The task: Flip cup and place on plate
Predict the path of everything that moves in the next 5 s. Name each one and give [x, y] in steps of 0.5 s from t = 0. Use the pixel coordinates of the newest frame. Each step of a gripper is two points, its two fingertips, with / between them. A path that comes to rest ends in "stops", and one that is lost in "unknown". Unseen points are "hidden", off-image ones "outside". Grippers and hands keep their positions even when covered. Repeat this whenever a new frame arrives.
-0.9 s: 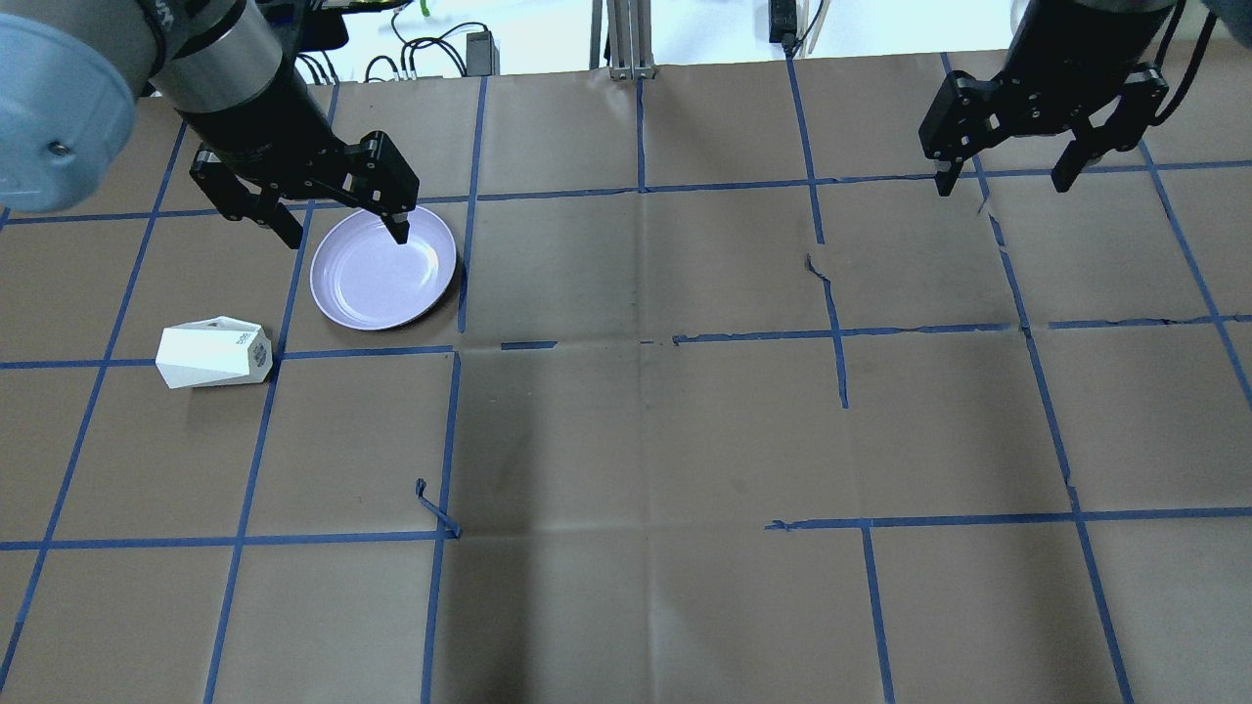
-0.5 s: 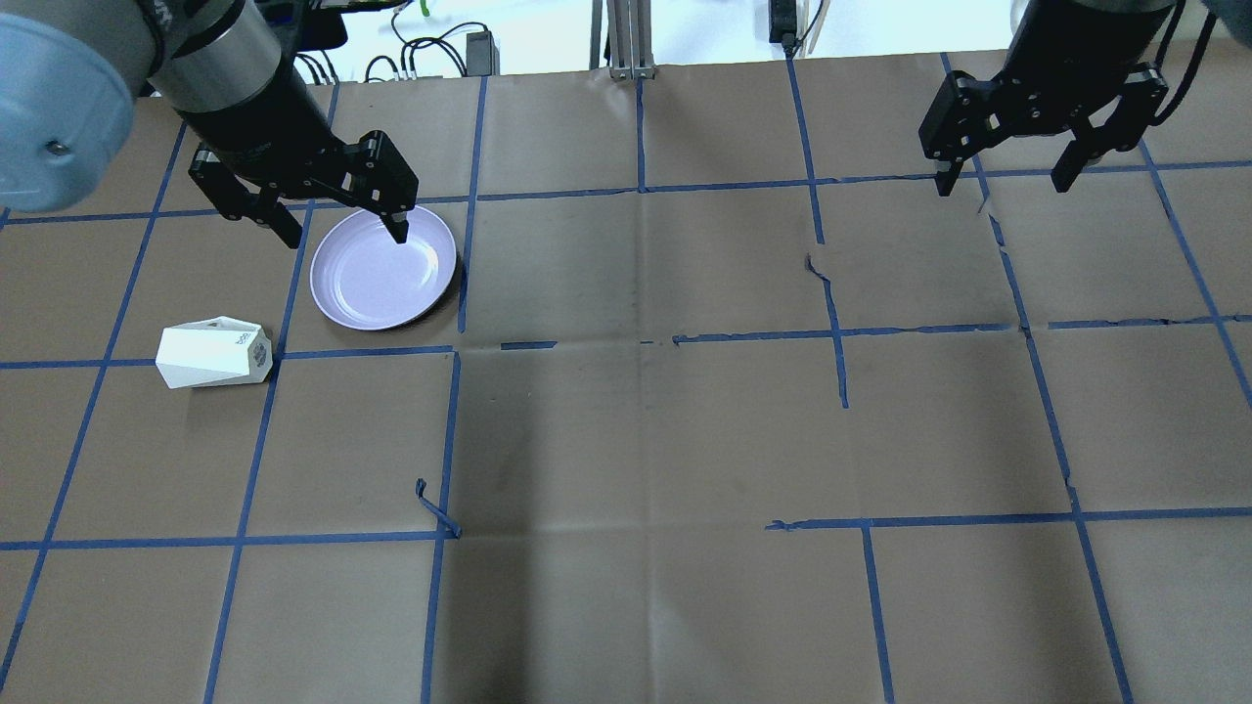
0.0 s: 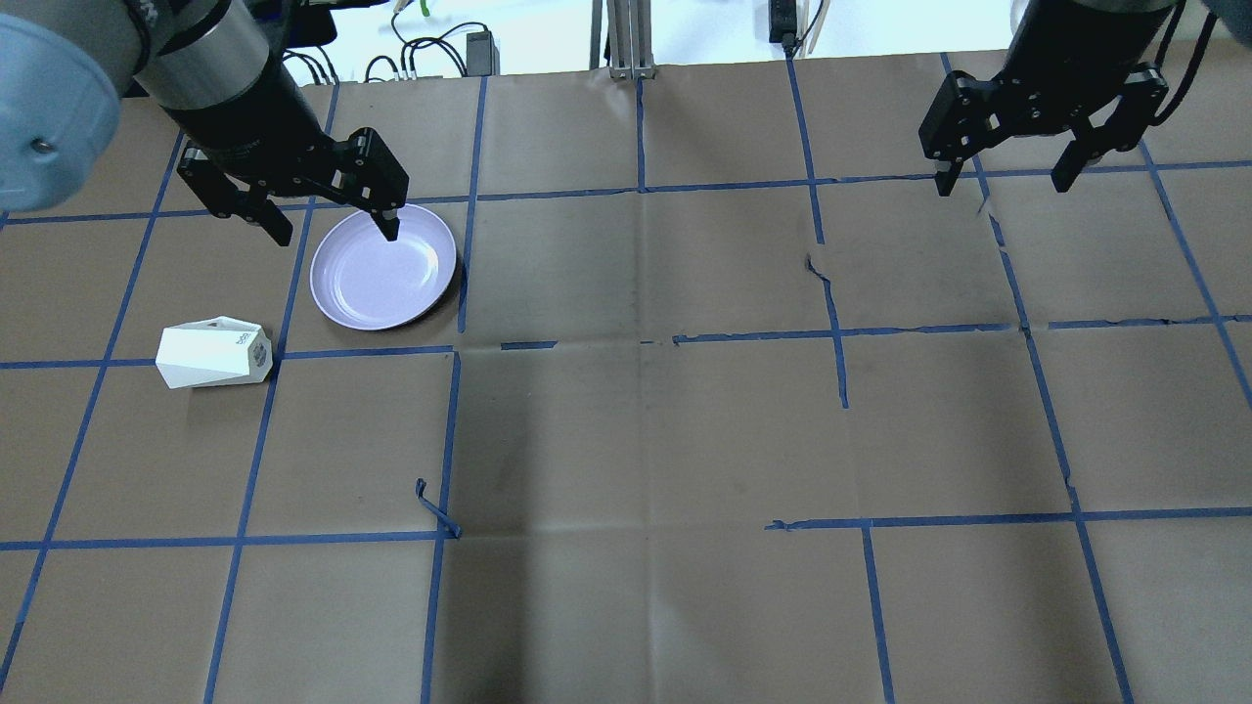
robot's left gripper: [286, 236]/[384, 230] [202, 221]/[296, 226] [24, 232]/[117, 238] outside outside outside/[6, 329] [68, 355]/[85, 333] [121, 357]/[130, 338] [162, 355]/[167, 339] [186, 361]/[188, 348] [192, 337]/[193, 333]

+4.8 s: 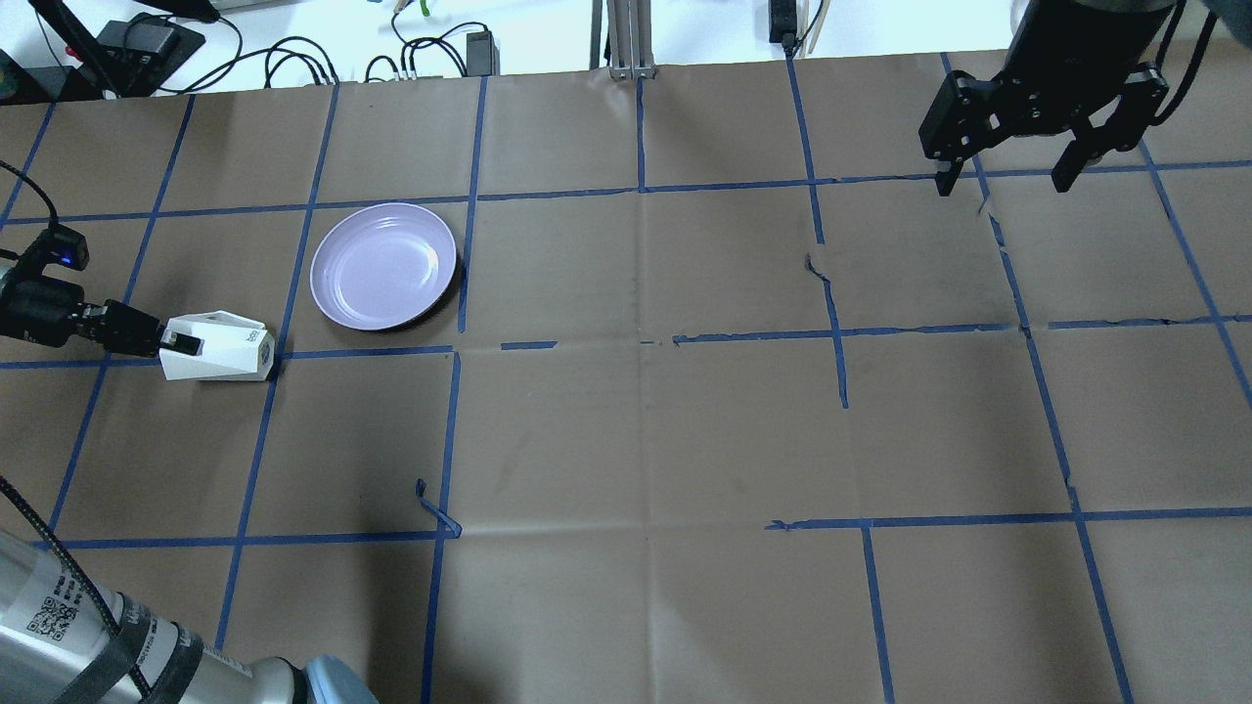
white faceted cup: [217, 348] [208, 311] [219, 272] [282, 237] [339, 230] [352, 253] [362, 271] stops
robot's left gripper: [196, 351]/[197, 345] [180, 311]/[181, 308] [208, 265]/[212, 263] [296, 227]/[301, 227] [358, 230]/[364, 233] [372, 266]/[377, 269] [376, 275]/[381, 278] [377, 272]/[391, 280] [353, 245]/[408, 272] [329, 233]/[405, 249] [326, 228]/[418, 231]

